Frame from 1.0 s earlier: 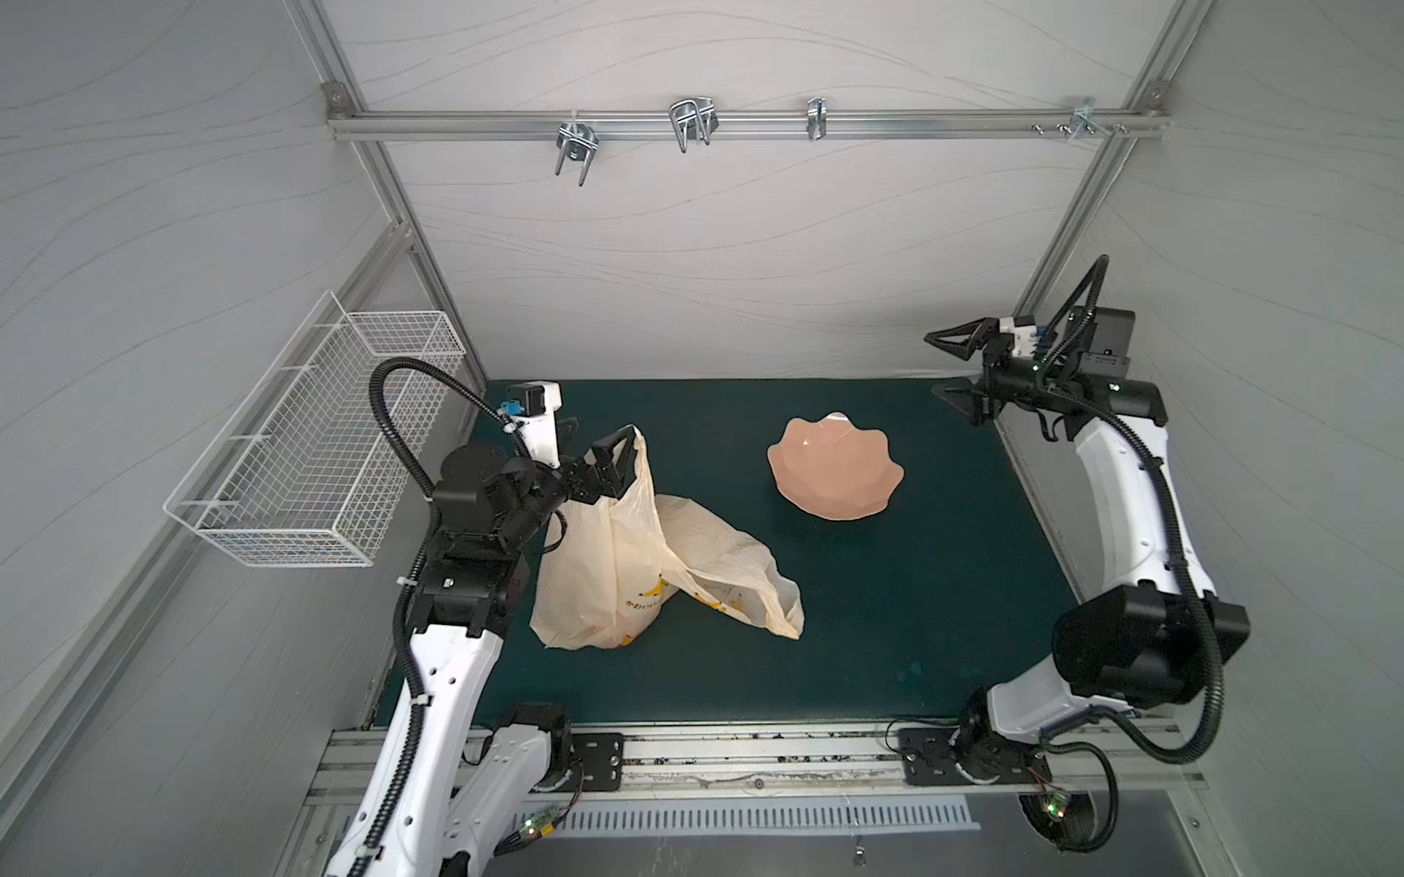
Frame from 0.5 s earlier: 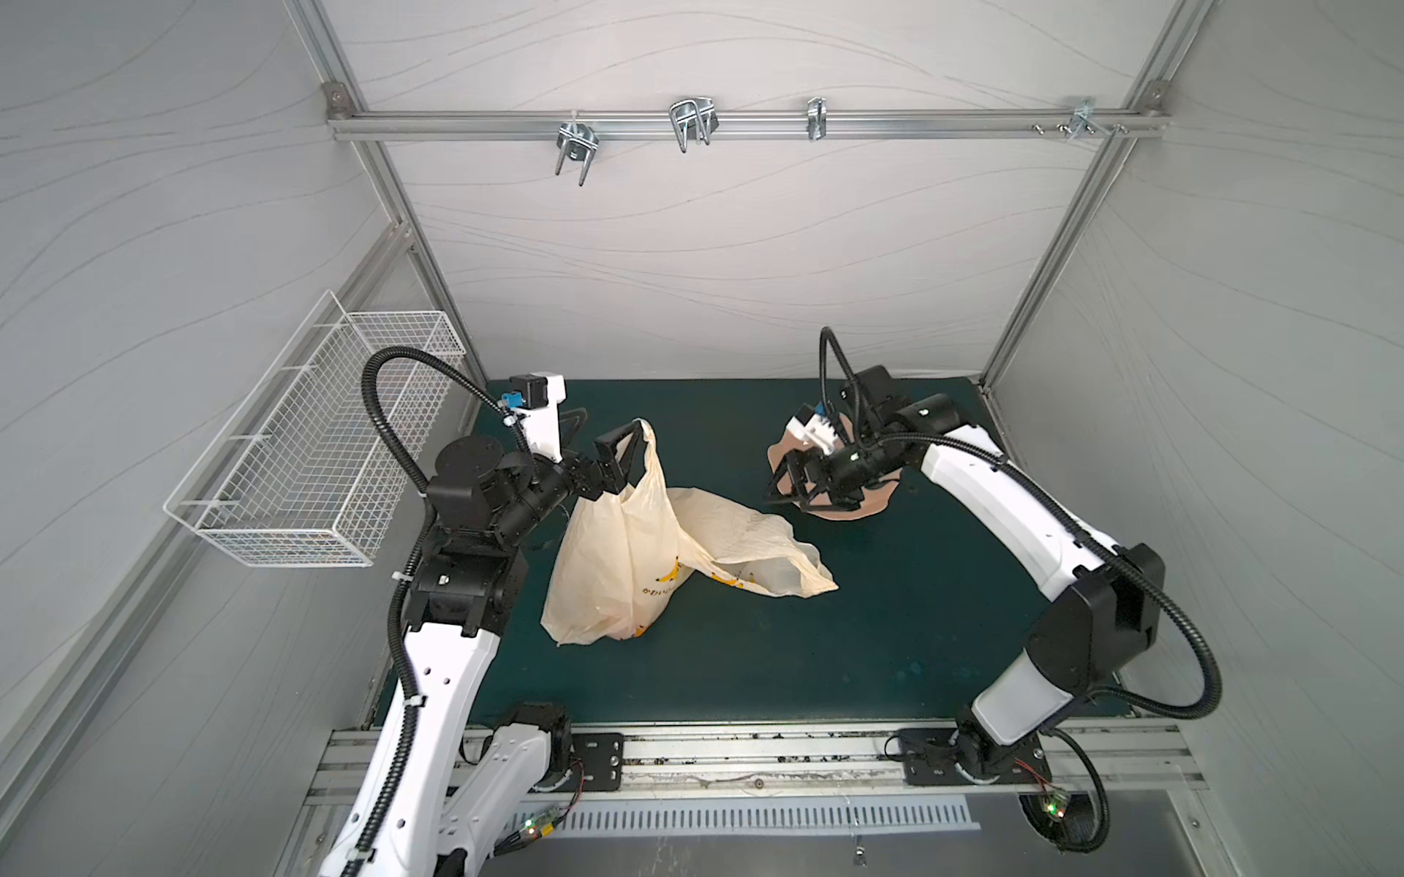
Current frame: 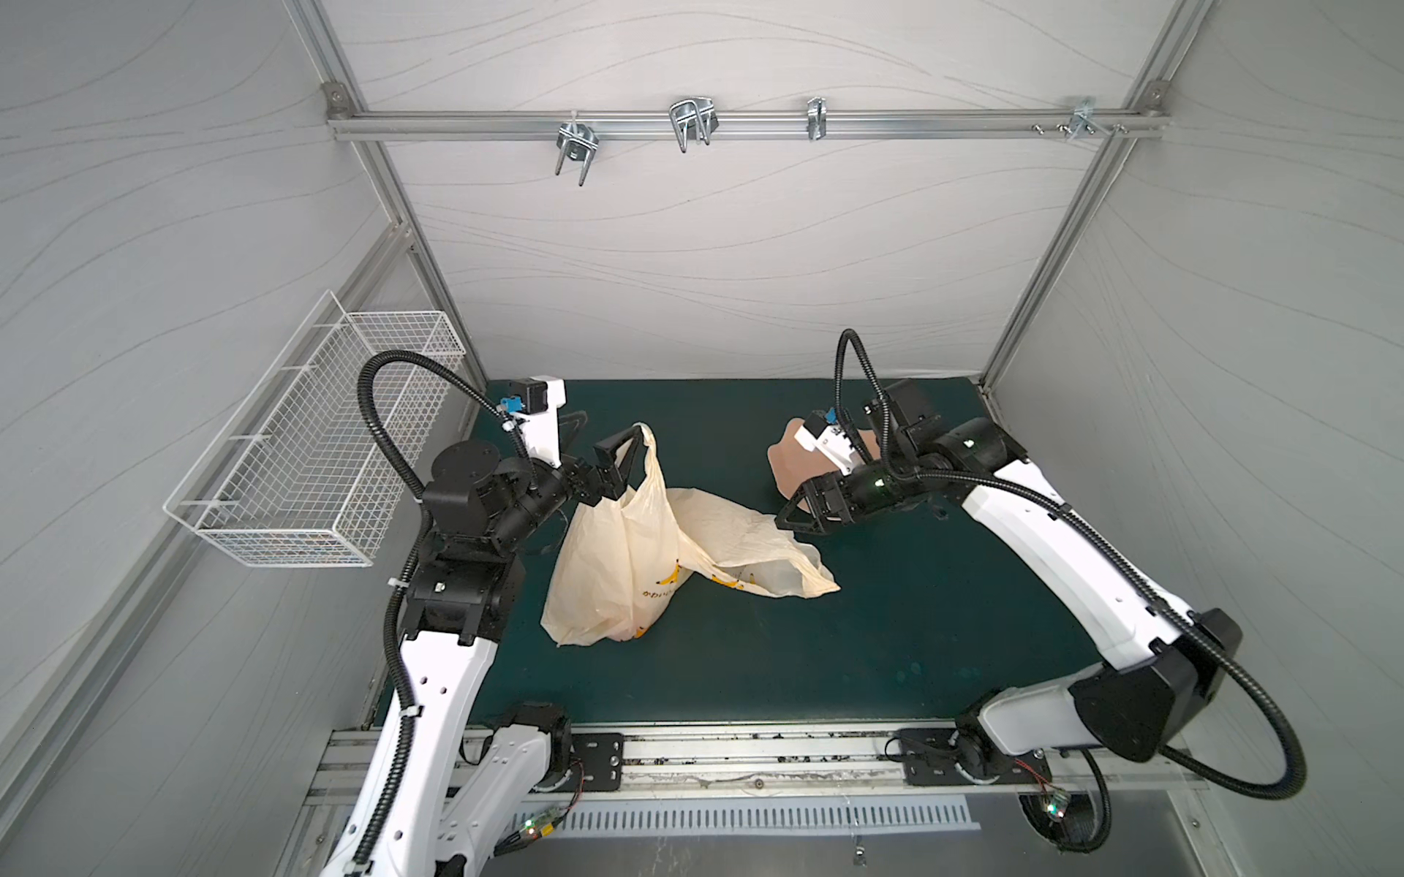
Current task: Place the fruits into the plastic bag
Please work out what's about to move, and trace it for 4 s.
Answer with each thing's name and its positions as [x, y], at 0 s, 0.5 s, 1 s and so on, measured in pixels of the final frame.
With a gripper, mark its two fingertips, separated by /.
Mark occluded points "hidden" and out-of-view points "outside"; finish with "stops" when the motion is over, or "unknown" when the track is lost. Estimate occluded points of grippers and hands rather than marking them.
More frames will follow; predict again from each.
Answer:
cream plastic bag: [658, 553] [660, 553] [695, 542] [749, 536] [760, 545] stops
yellow banana: hidden hidden [720, 537] [774, 531] [769, 548] [763, 566] stops
robot's left gripper: [586, 414]/[639, 429] [589, 422]/[640, 437] [613, 429]/[659, 445] [638, 466]/[678, 479] [578, 513]/[632, 502] [515, 499]/[575, 477] [529, 547]/[585, 536] [559, 509]/[610, 506] [557, 498]/[608, 495]
robot's right gripper: [776, 525]/[810, 514] [777, 555]/[810, 535] [805, 476]/[806, 475] [852, 469]/[853, 468] [838, 465]/[883, 467] [961, 411]/[1016, 435] [935, 513]/[983, 537] [906, 507]/[957, 519] [905, 482]/[957, 492]

